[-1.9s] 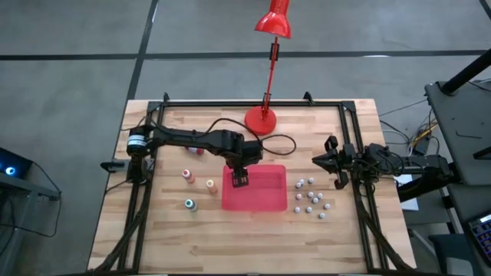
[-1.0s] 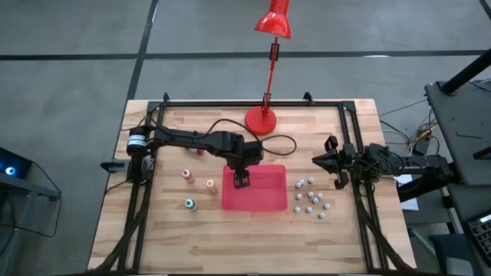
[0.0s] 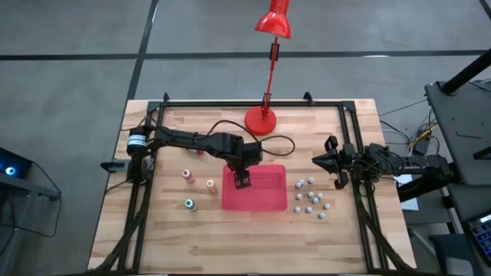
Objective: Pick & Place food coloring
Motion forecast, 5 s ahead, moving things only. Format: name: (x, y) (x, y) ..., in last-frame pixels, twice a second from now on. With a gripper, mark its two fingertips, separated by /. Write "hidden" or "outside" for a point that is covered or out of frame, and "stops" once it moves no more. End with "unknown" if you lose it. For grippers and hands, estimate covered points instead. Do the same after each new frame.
robot's left gripper: (244, 169)/(245, 175) (245, 169)/(247, 174) (253, 167)/(254, 171) (259, 168)/(260, 173) stops

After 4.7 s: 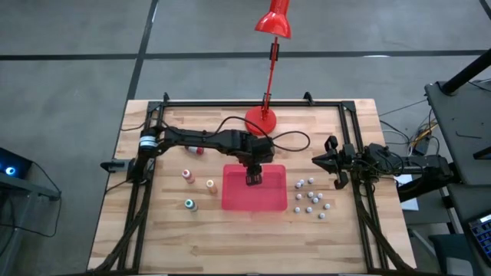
robot's left gripper: (259, 165)/(260, 170) (259, 165)/(260, 170) (259, 165)/(260, 170) (259, 165)/(260, 170) (259, 165)/(260, 171) (259, 165)/(260, 171) (259, 165)/(260, 171) (259, 164)/(260, 171) (260, 162)/(261, 169) (258, 158)/(259, 165) (247, 167)/(248, 175)

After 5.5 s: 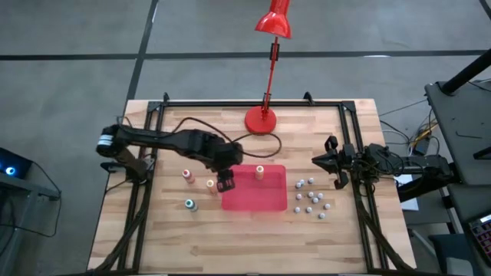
orange food coloring bottle: (212, 187) (212, 187) (212, 187) (212, 187) (212, 187) (212, 187) (212, 187) (213, 187) (213, 186) (224, 179) hidden
robot's left gripper: (230, 168)/(232, 175) (210, 171)/(211, 179) (211, 177)/(211, 184) (211, 180)/(211, 188) (212, 180)/(211, 188) (212, 180)/(211, 188) (210, 180)/(210, 188) (211, 181)/(211, 187) (212, 180)/(212, 185) (220, 172)/(220, 177) (234, 168)/(235, 173)

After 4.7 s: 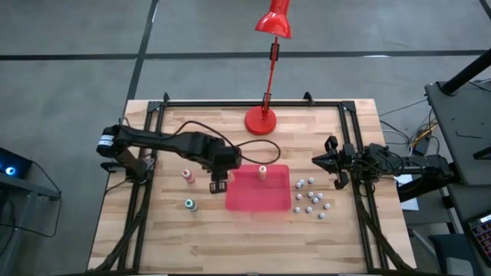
robot's left gripper: (225, 170)/(226, 175) (240, 168)/(240, 173) (247, 166)/(247, 171) (251, 164)/(251, 169) stops

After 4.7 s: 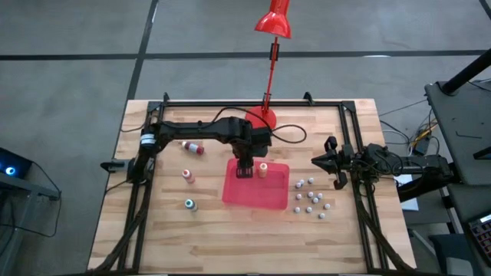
robot's left gripper: (249, 160)/(249, 165) (249, 163)/(249, 167) (249, 162)/(249, 167) (252, 163)/(252, 167) (253, 164)/(253, 170) (253, 163)/(253, 171) (250, 159)/(250, 167) (246, 157)/(246, 165) (236, 158)/(237, 164) (199, 164)/(201, 171) (180, 166)/(181, 173)

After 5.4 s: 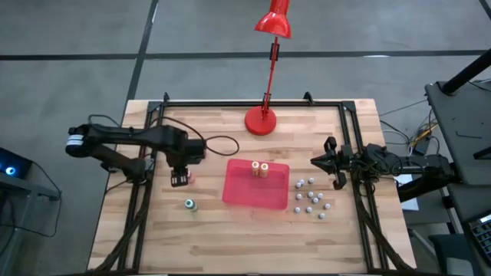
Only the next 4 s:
pink food coloring bottle: (188, 176) hidden hidden hidden hidden hidden (208, 167) (216, 166) hidden
robot's left gripper: (183, 167)/(183, 174) (185, 169)/(185, 175) (185, 170)/(186, 177) (185, 171)/(185, 176) (185, 171)/(185, 175) (189, 168)/(190, 172) (201, 163)/(202, 167) (216, 161)/(216, 166) (233, 161)/(234, 165)

